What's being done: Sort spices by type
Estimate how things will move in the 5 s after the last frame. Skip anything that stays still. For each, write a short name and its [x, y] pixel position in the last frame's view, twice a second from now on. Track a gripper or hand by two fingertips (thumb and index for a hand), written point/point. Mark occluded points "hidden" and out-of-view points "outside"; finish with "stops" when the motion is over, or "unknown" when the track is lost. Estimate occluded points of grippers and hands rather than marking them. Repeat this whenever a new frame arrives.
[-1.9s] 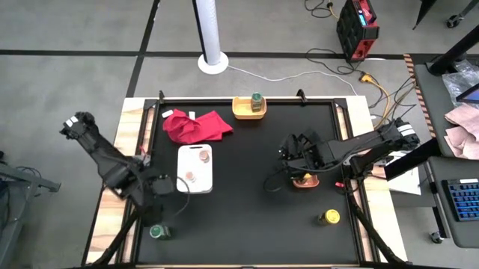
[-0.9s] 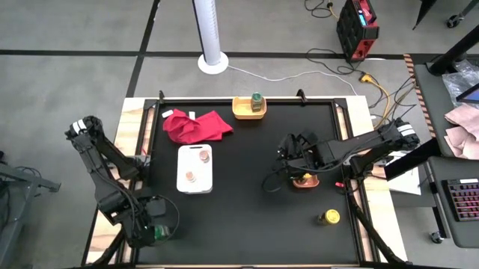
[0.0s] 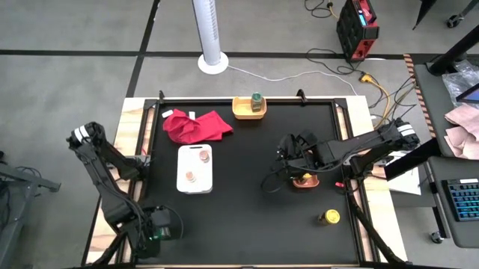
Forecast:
green-lidded spice jar: [160, 232] [160, 232] hidden [163, 229] [186, 195] [214, 153] [242, 111] [241, 101] [240, 96] [241, 100] [241, 104]
left gripper: [167, 234]/[150, 236] [166, 234]/[151, 235] [165, 233]/[152, 235] [168, 226]/[156, 232] [189, 191]/[181, 198] [215, 149]/[213, 156] [240, 107]/[244, 115] [238, 97]/[244, 104] [237, 92]/[245, 98] [237, 95]/[245, 101] [237, 98]/[245, 104]
right gripper: [286, 173]/[282, 159] [285, 173]/[281, 159] [285, 173]/[281, 159] [285, 173]/[281, 159] [287, 166]/[284, 153] [289, 158]/[288, 145] [292, 150]/[291, 137] [294, 153]/[293, 140] stops

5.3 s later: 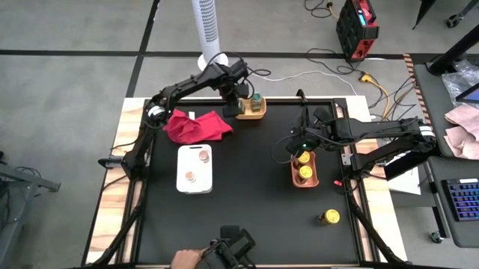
hand on the left: [204, 266]/[213, 248] [204, 263]/[215, 240] [204, 259]/[217, 232] [204, 267]/[212, 253] [207, 266]/[218, 250] [205, 265]/[216, 247] [206, 261]/[217, 242] [210, 255]/[224, 236] [210, 256]/[225, 240] [206, 263]/[219, 246] [204, 257]/[217, 238]

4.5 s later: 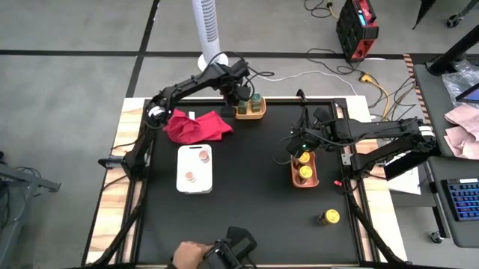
left gripper: [238, 99]/[249, 104] [239, 94]/[249, 99] [239, 95]/[249, 100] [238, 98]/[249, 101] [238, 100]/[249, 103] [239, 102]/[248, 105] [237, 95]/[248, 98] [237, 94]/[249, 99] [239, 96]/[250, 101] [229, 99]/[236, 108] [212, 118]/[212, 129]
right gripper: [295, 157]/[293, 143] [295, 157]/[293, 143] [295, 157]/[293, 143] [295, 157]/[293, 143] [295, 157]/[293, 143] [295, 157]/[293, 143] [295, 157]/[293, 143] [295, 157]/[293, 143] [294, 157]/[292, 143] [289, 153]/[289, 139] [269, 124]/[274, 112]
hand on the left: [207, 262]/[219, 245] [204, 256]/[217, 238] [206, 254]/[220, 236] [210, 252]/[224, 236] [212, 251]/[228, 236] [209, 261]/[223, 247] [204, 252]/[218, 234] [206, 258]/[218, 243] [209, 266]/[219, 253] outside outside

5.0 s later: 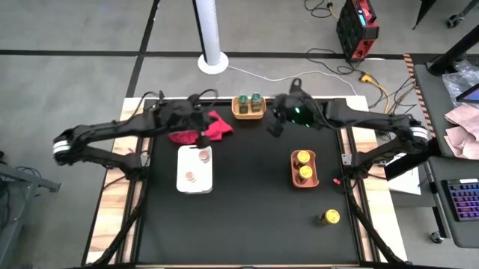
left gripper: [213, 118]/[213, 129] [204, 122]/[202, 129] stops
right gripper: [271, 126]/[275, 113] [247, 109]/[257, 100] [240, 105]/[251, 98] [239, 105]/[250, 98] stops
hand on the right: outside [284, 267]/[279, 254] [281, 259]/[274, 238] [279, 254]/[271, 232] [278, 254]/[270, 232] [278, 256]/[271, 235] [278, 257]/[273, 238] [278, 256]/[274, 237] [278, 255]/[275, 236] [277, 257]/[274, 238] [276, 263]/[273, 247]

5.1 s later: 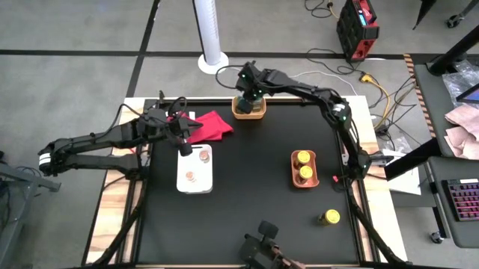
hand on the right: [276, 264]/[273, 249] [277, 267]/[277, 258] [263, 268]/[260, 259] [264, 268]/[261, 256] [266, 268]/[263, 258] [268, 268]/[265, 259] [270, 268]/[266, 259] [273, 265]/[265, 251] [279, 260]/[274, 243] [279, 263]/[273, 248] outside

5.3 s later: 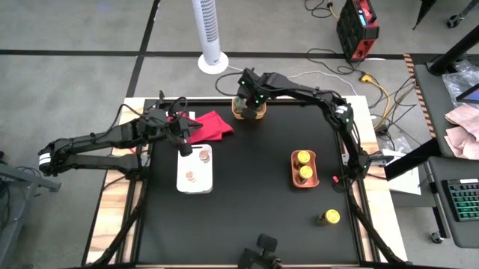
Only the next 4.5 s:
left gripper: [203, 125]/[199, 131] [203, 125]/[199, 131] [203, 125]/[199, 131] [204, 125]/[200, 131] [206, 127]/[202, 133] [208, 132]/[205, 136] [209, 134]/[206, 138] [210, 133]/[208, 137] stops
right gripper: [236, 105]/[246, 99] [236, 104]/[246, 99] [236, 104]/[246, 99] [236, 106]/[247, 100] [239, 118]/[249, 109] [259, 153]/[261, 140] [295, 200]/[288, 188] [318, 223]/[307, 212] [332, 227]/[319, 215] [332, 224]/[320, 213]

